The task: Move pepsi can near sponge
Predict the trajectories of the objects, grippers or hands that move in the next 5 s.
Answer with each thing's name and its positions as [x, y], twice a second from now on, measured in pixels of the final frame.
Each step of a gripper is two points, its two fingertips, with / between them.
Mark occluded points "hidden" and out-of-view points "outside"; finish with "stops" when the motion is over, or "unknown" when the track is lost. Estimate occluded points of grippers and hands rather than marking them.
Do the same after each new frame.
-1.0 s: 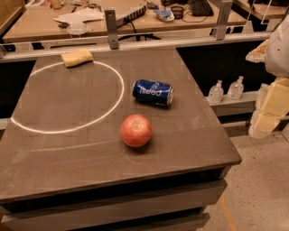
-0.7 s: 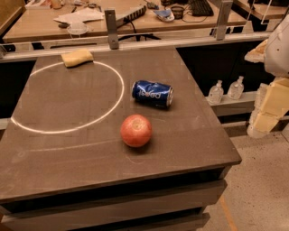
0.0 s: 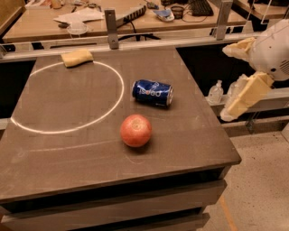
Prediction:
blue pepsi can: [153, 93] [152, 94] [153, 94] [153, 93] [152, 94] [153, 93] [153, 93] [147, 83] [142, 63] [131, 52] [116, 51]
robot gripper: [224, 117]/[224, 50] [195, 108]/[200, 47] [170, 107]/[182, 51] [167, 108]/[183, 55] [159, 111]/[181, 62] [157, 113]/[177, 69] [154, 111]/[168, 80] [147, 92]/[156, 71] [140, 69]/[148, 53] [128, 57]/[136, 42] [112, 55]/[121, 42]

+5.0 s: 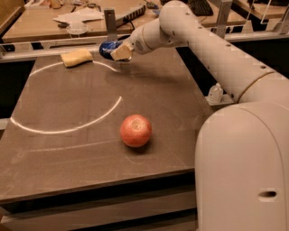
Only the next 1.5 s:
blue pepsi can: [116, 51] [111, 54] [106, 56] [103, 58]
robot gripper: [112, 55]/[121, 42] [106, 62]/[117, 45] [99, 69]/[112, 48] [94, 74]/[110, 51]

